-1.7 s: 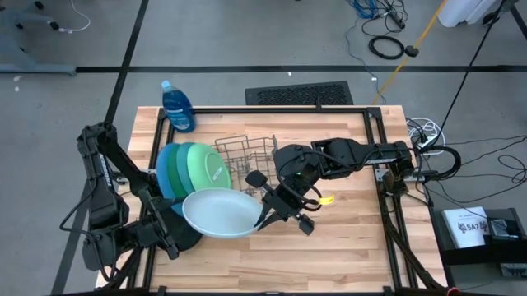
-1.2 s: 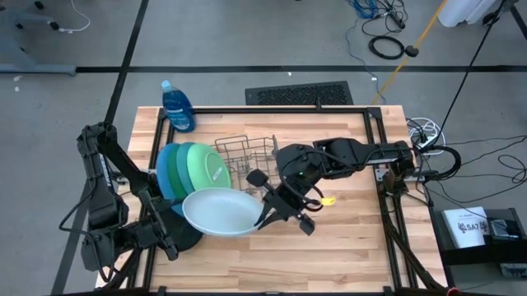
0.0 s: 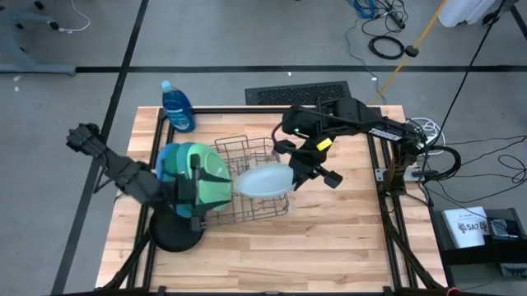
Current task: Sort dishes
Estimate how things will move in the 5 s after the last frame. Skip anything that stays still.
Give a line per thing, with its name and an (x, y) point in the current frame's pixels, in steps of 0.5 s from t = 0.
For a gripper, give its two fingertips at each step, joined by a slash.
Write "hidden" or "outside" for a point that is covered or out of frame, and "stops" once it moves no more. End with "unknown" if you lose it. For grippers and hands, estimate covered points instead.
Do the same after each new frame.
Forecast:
pale blue plate: (266, 180) (267, 183) (266, 187) (257, 182) (247, 175) (236, 169) (235, 165) (233, 165) (233, 171) stops
black plate: (176, 227) (176, 227) (176, 227) (176, 227) (176, 227) (176, 227) (177, 227) (177, 228) (180, 231) (184, 235) (184, 235)
robot's left gripper: (231, 181)/(232, 200) (246, 186)/(242, 202) (250, 199)/(249, 200) (243, 209)/(243, 210) (243, 182)/(244, 183) (239, 172)/(239, 172) (241, 169)/(241, 169) (237, 169)/(237, 169) (236, 170)/(238, 171) (235, 167)/(238, 168) (235, 164)/(237, 164)
robot's right gripper: (294, 190)/(294, 190) (297, 191)/(297, 191) (296, 191)/(296, 191) (299, 187)/(290, 177) (307, 143)/(302, 127) (310, 145)/(305, 130) stops

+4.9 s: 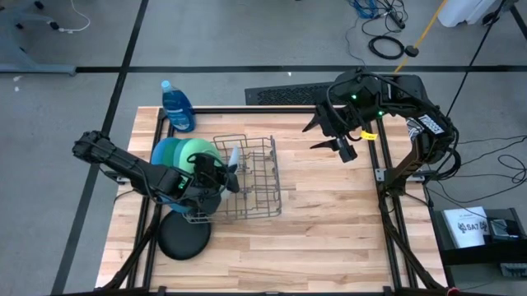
robot's left gripper: (235, 164)/(237, 164) (239, 172)/(241, 172) (238, 164)/(239, 164) (241, 166)/(242, 166) (238, 164)/(239, 164) (238, 166)/(240, 166) (236, 165)/(242, 166) (237, 159)/(243, 162) (247, 162)/(251, 168) (240, 158)/(240, 158) (221, 155)/(222, 155)
robot's right gripper: (309, 147)/(303, 132) (309, 147)/(302, 132) (309, 147)/(303, 132) (309, 147)/(303, 132) (306, 152)/(300, 138) (301, 156)/(294, 142) stops

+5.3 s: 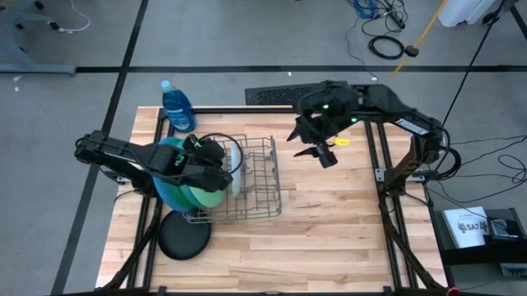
pale blue plate: (236, 170) (236, 170) (236, 170) (226, 170) stops
robot's left gripper: (224, 154)/(225, 154) (217, 155)/(218, 155) (207, 184)/(208, 184) (201, 196)/(201, 197) (203, 203)/(203, 203) (203, 215)/(203, 215) (205, 218)/(205, 219) (205, 218)/(205, 218) (207, 223)/(207, 224) (200, 265)/(200, 266) (194, 265)/(196, 274)
robot's right gripper: (294, 155)/(287, 141) (262, 158)/(261, 156) (249, 172)/(249, 172) (229, 169)/(229, 169) (225, 168)/(225, 168) (228, 212)/(228, 211) (229, 237)/(228, 235) (216, 255)/(210, 248) (212, 252)/(207, 244) (229, 251)/(222, 244) (235, 243)/(228, 236)

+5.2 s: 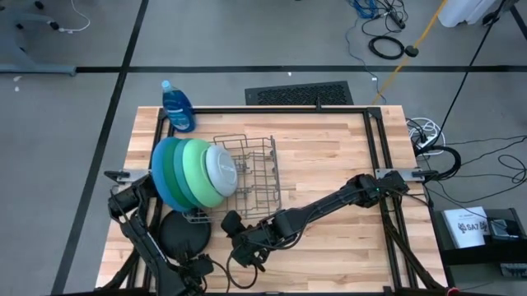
black plate: (184, 235) (185, 236) (189, 241) (198, 251) (210, 240) (229, 192) (231, 172) (241, 169) (250, 166) (241, 166) (245, 169)
robot's left gripper: (191, 256)/(194, 270) (192, 255)/(194, 263) (193, 264)/(193, 264) (197, 279)/(197, 279) (203, 278)/(203, 278) (233, 212)/(233, 212) (242, 195)/(242, 195) (260, 201)/(260, 201) (256, 186)/(256, 186) (249, 180)/(249, 180) (251, 183)/(251, 183)
robot's right gripper: (235, 243)/(228, 236) (235, 243)/(228, 236) (235, 242)/(228, 235) (236, 240)/(230, 233) (254, 223)/(248, 215) (288, 181)/(285, 169) (298, 175)/(295, 163) stops

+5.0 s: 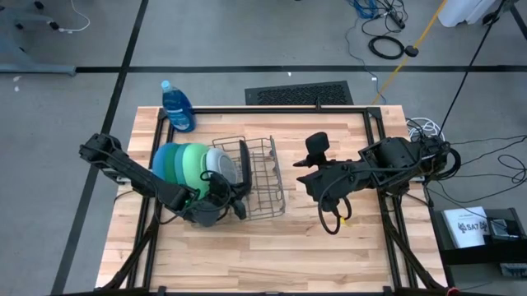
robot's right gripper: (297, 177)/(294, 164) (295, 178)/(292, 166) (278, 182)/(274, 171) (259, 172)/(255, 162) (260, 167)/(256, 157) (262, 170)/(258, 160) (263, 170)/(259, 160) (263, 173)/(259, 163) (263, 174)/(259, 164) (260, 174)/(255, 164) (256, 172)/(250, 160)

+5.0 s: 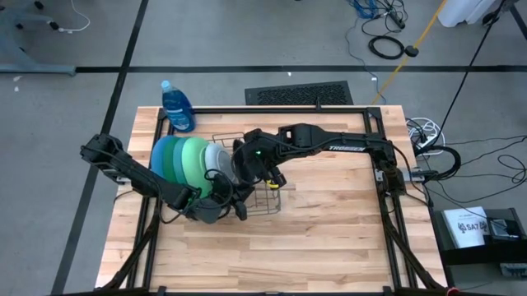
pale blue plate: (220, 168) (220, 168) (220, 170) (221, 173) (221, 174) (221, 174) (221, 174) (221, 175) (220, 184) (220, 195) (220, 193)
black plate: (244, 169) (241, 169) (238, 173) (236, 176) (234, 179) (234, 179) (234, 180) (234, 184) (234, 190) stops
wire dish rack: (225, 175) (225, 175) (225, 178) (226, 180) (226, 182) (226, 182) (226, 182) (226, 182) (224, 191) (224, 203) (224, 201)
robot's left gripper: (252, 185)/(255, 189) (251, 186)/(254, 189) (248, 187)/(251, 191) (244, 187)/(247, 191) (243, 190)/(246, 194) (244, 193)/(247, 200) (244, 194)/(249, 206) (242, 195)/(246, 209) (237, 195)/(240, 210) (233, 189)/(236, 204) (228, 187)/(231, 203)
robot's right gripper: (256, 172)/(250, 160) (253, 173)/(247, 161) (252, 175)/(246, 163) (250, 179)/(243, 167) (251, 174)/(243, 163) (247, 182)/(235, 173) (244, 185)/(230, 181) (241, 186)/(228, 184) (240, 184)/(230, 182) (240, 182)/(231, 179) (242, 179)/(233, 175)

